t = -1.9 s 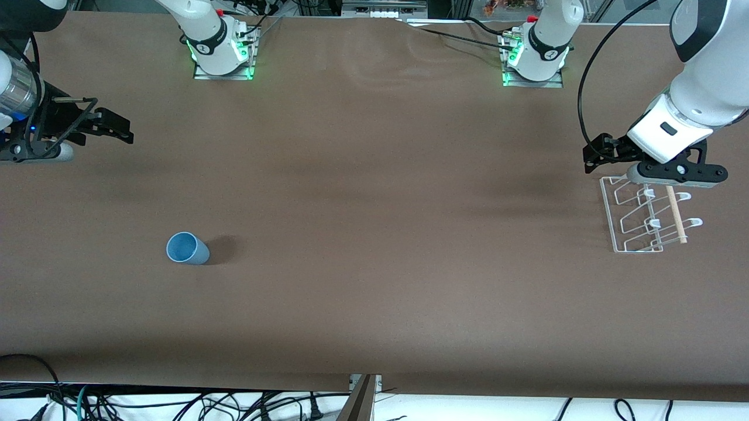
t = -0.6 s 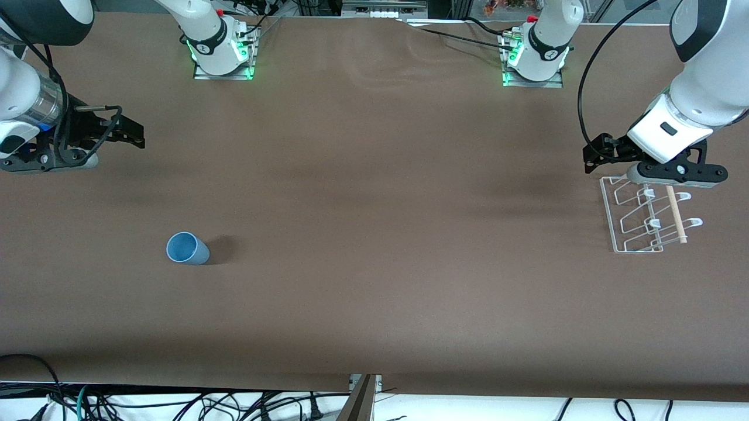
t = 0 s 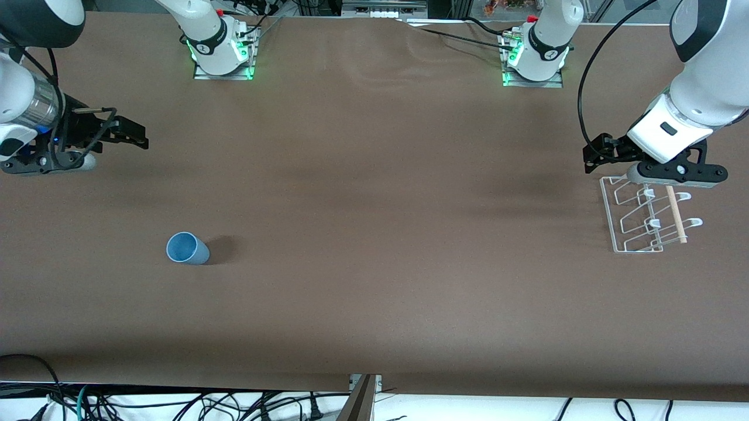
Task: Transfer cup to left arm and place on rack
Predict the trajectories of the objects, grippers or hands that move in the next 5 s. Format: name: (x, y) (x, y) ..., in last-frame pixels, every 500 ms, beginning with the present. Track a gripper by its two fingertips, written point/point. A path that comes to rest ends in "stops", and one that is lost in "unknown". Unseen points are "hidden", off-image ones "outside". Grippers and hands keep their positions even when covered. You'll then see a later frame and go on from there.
robot's right gripper: (103, 149)/(145, 145) (103, 150)/(144, 147) (103, 150)/(144, 147) (103, 150)/(144, 147) (104, 150)/(145, 147) (100, 151)/(142, 148) (101, 181)/(142, 179) (130, 233)/(166, 232) (143, 254)/(178, 252) (155, 251)/(187, 249) (175, 249)/(185, 248)

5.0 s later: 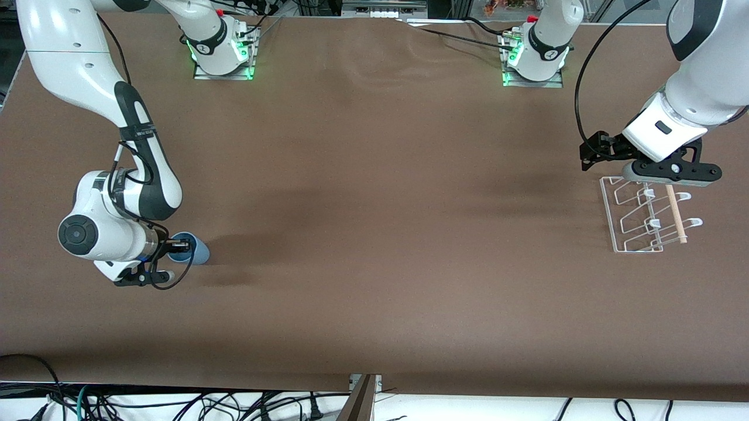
blue plastic cup: (187, 248) (207, 244) (275, 232) (343, 218) (411, 192) (437, 185) (441, 182) (441, 182) (442, 183) (442, 183) (453, 179)
robot's left gripper: (584, 166)/(630, 170) (584, 166)/(629, 170) (555, 158)/(599, 166) (525, 159)/(563, 176) (499, 157)/(524, 188) (482, 161)/(490, 200) (475, 177)/(481, 216) (449, 167)/(452, 207) (445, 173)/(447, 204) (445, 173)/(447, 204) (454, 169)/(454, 199)
robot's right gripper: (175, 249)/(185, 248) (195, 245)/(197, 245) (258, 234)/(259, 235) (335, 212)/(336, 213) (412, 183)/(413, 184) (431, 180)/(433, 181) (436, 177)/(437, 177) (436, 176)/(437, 177) (436, 177)/(437, 178) (423, 180)/(434, 190) (323, 187)/(342, 213)

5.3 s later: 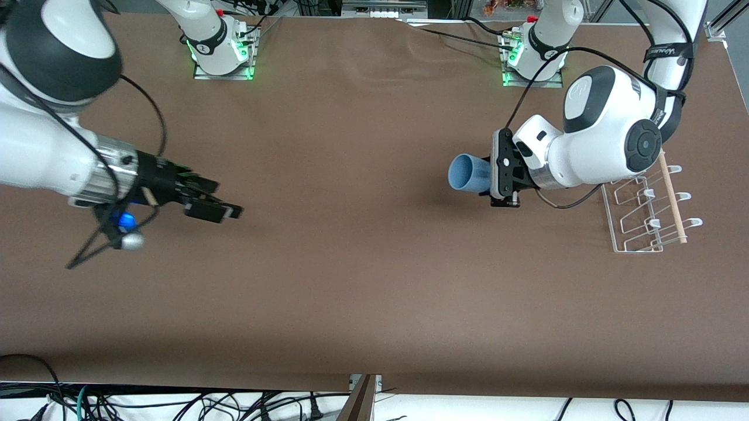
blue plastic cup: (473, 174) (528, 180) (583, 186) (638, 191) (651, 199) (662, 206) (673, 213) (672, 212) (658, 218) (641, 226) (637, 227)
robot's left gripper: (482, 164)/(482, 193) (547, 160)/(551, 188) (595, 146)/(608, 173) (638, 178)/(649, 205) (655, 192)/(661, 221) (671, 201)/(676, 229) (674, 201)/(679, 229) (675, 200)/(680, 226) (672, 200)/(678, 226) (668, 196)/(675, 229) (654, 186)/(672, 217)
robot's right gripper: (219, 189)/(241, 212) (101, 183)/(126, 201) (88, 169)/(123, 180) (94, 148)/(137, 151) (102, 148)/(146, 150) (104, 150)/(147, 153) stops

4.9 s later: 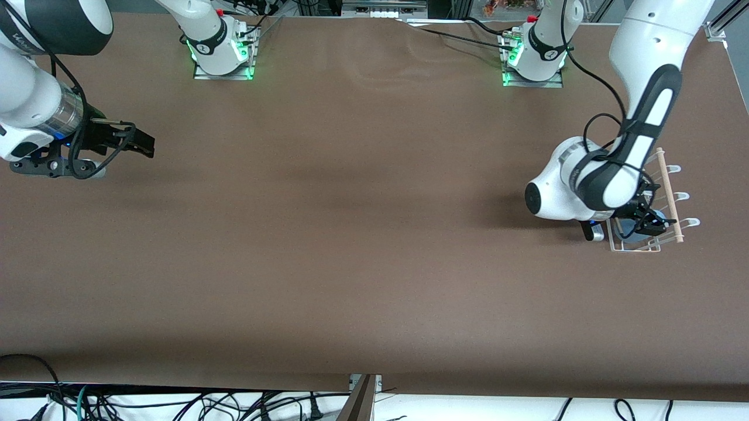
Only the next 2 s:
robot's left gripper: (659, 189)/(673, 221) (620, 182)/(652, 206) (579, 190)/(619, 202) (573, 198)/(616, 209) (600, 188)/(645, 192)

